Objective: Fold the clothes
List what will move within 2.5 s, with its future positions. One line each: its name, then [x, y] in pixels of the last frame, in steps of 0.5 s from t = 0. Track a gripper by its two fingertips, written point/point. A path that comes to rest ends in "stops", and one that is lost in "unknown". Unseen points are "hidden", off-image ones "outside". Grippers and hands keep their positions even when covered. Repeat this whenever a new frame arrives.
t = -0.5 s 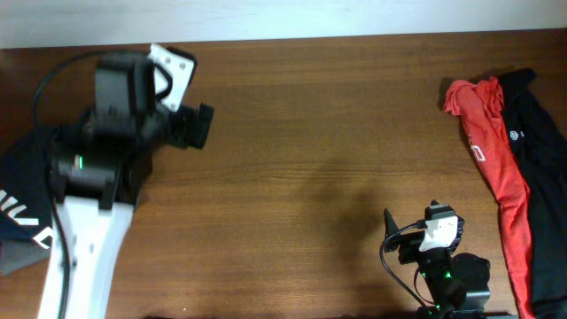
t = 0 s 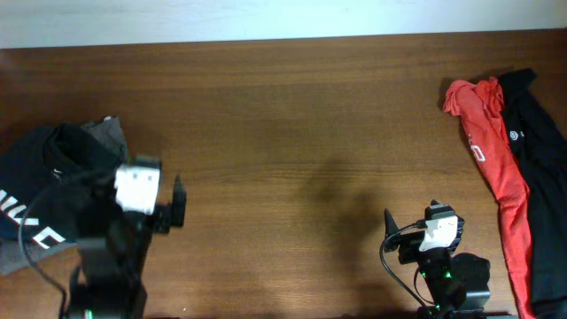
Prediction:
robot's left gripper: [117, 176]/[172, 181] [128, 209]/[179, 211] [135, 209]/[185, 209] stops

